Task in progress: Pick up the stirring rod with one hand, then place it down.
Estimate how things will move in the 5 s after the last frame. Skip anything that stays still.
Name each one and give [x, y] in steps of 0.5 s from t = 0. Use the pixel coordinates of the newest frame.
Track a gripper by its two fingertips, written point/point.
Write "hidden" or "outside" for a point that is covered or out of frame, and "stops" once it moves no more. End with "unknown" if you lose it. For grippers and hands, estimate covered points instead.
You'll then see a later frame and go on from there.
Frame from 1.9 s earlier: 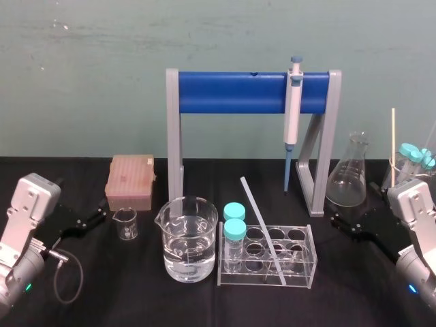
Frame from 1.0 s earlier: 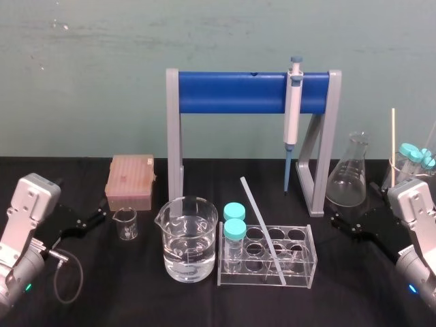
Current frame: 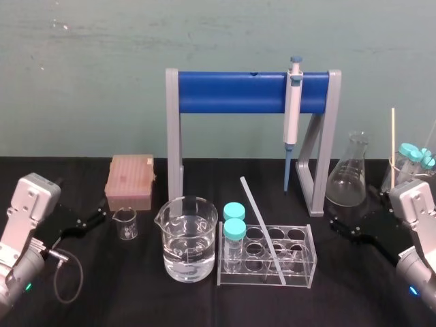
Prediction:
translucent white stirring rod: [264, 231] [264, 231] [264, 231] [264, 231] [264, 231] [264, 231] [264, 231] [264, 229] [264, 216] [282, 178] [307, 141]
robot's right gripper: [330, 208]/[366, 189] [295, 206]/[327, 189] [248, 218]/[276, 194] [226, 206]/[255, 185] [223, 201]/[253, 182] [223, 200]/[252, 181] [229, 196]/[246, 185] [238, 193]/[242, 190] [241, 180]/[244, 178] [266, 146]/[270, 143] [301, 89]/[305, 87]

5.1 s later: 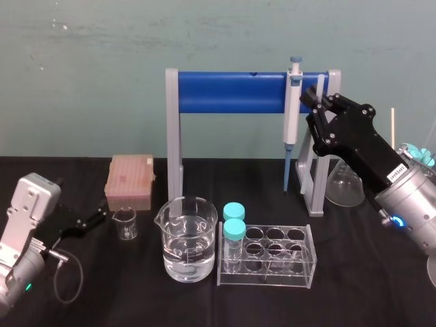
translucent white stirring rod: [312, 134] [311, 138] [311, 141] [310, 145] [308, 148] [307, 149] [296, 179] [287, 195] [278, 200] [270, 211] [268, 221]
robot's right gripper: [304, 90]/[308, 87] [305, 97]/[309, 95] [302, 100]/[306, 98] [300, 102]/[304, 99] [298, 105]/[301, 103] [297, 105]/[301, 103] [282, 136]/[285, 134] [274, 159]/[277, 156] [262, 161]/[265, 159] [254, 173]/[257, 171] [251, 184]/[254, 182]

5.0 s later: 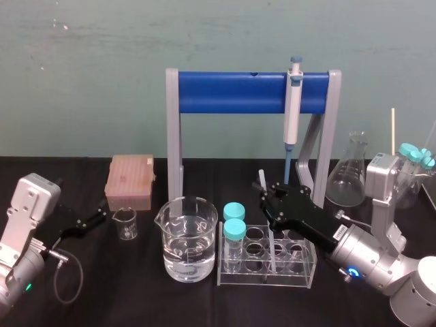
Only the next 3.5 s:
translucent white stirring rod: [268, 221] [267, 226] [267, 228] [264, 232] stops
robot's right gripper: [251, 184]/[254, 182] [250, 190]/[252, 187] [249, 192]/[252, 189] [243, 193]/[254, 184] [237, 198]/[259, 178] [318, 172]/[355, 161] [350, 204]/[388, 199] [350, 202]/[388, 197]

